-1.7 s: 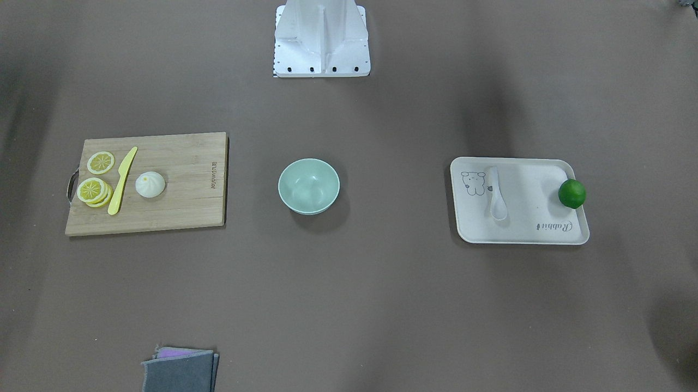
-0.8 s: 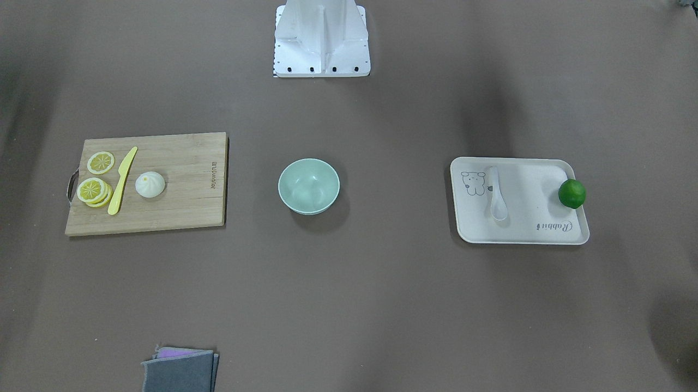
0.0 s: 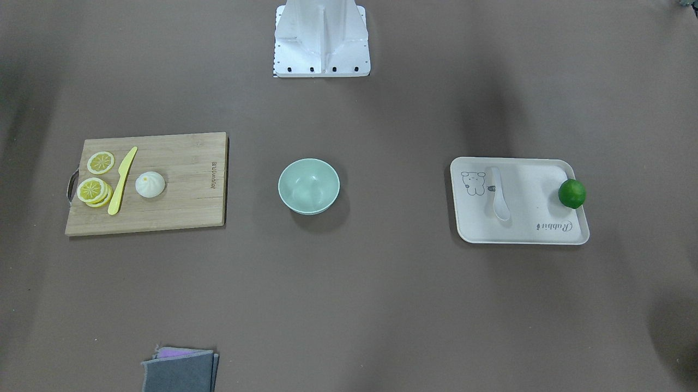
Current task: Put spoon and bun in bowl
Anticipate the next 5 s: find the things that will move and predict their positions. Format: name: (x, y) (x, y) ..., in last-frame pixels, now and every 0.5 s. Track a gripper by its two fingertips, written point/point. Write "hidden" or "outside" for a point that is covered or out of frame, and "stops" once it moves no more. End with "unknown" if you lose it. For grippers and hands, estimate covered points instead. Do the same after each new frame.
robot's left gripper: outside outside outside outside (697, 154)/(656, 151) (617, 166)/(581, 168) (549, 179)/(512, 180) (522, 185)/(485, 185) (519, 191)/(483, 188) (519, 194)/(488, 192) (513, 195)/(489, 193)

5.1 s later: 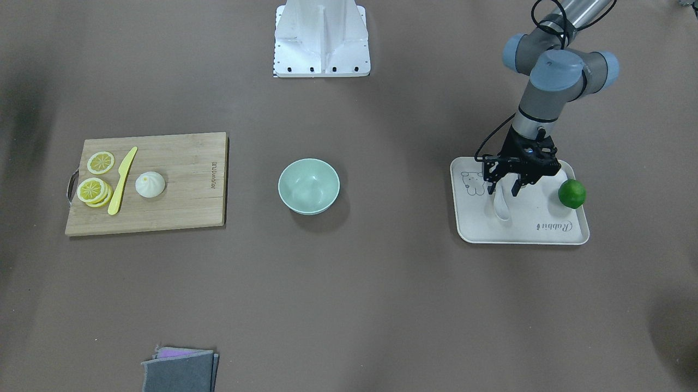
white ceramic spoon: (501, 197) (490, 193) (479, 189) (464, 184) (430, 180) (405, 172) (380, 164) (369, 159) (359, 154) (329, 157) (315, 163)
white steamed bun: (150, 184) (150, 184) (150, 184) (150, 184) (150, 184) (150, 184) (151, 184) (157, 185) (162, 185) (174, 187) (186, 186)
robot's left gripper: (512, 195)/(490, 193) (503, 193)/(491, 192) (494, 183)/(486, 182) (465, 178)/(457, 177) (419, 172)/(411, 171) (390, 163)/(382, 161) (384, 161)/(376, 159) (383, 161)/(375, 160) (359, 150)/(352, 149) (330, 154)/(322, 153) (320, 163)/(313, 161)
robot's right gripper: outside outside outside (35, 172)/outside (129, 175)/(87, 180) (165, 170)/(125, 175) (171, 177)/(135, 180) (162, 183)/(153, 183) (172, 180)/(163, 181) (182, 182)/(177, 182) (192, 182)/(186, 183)

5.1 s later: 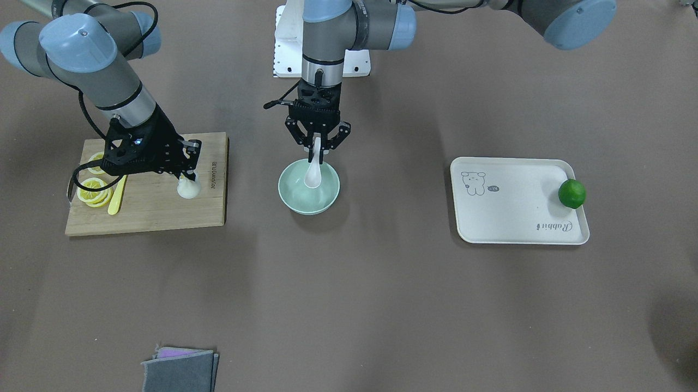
white ceramic spoon: (314, 164) (310, 172) (310, 182) stops
white steamed bun: (189, 186) (203, 183) (221, 179) (255, 185) (281, 187) (301, 187) (320, 186) stops
robot's left gripper: (319, 164)/(312, 163) (316, 167)/(308, 166) (338, 174)/(301, 170) (424, 187)/(379, 180) (566, 192)/(514, 182) (614, 187)/(561, 176) (618, 189)/(564, 177) (633, 196)/(579, 187) outside/(697, 175) outside outside
robot's right gripper: (195, 182)/(189, 183) (204, 180)/(198, 181) (226, 176)/(220, 176) (259, 185)/(253, 186) (294, 179)/(288, 180) (317, 177)/(296, 179) (323, 166)/(281, 171) (241, 186)/(194, 188) (31, 207)/outside outside outside

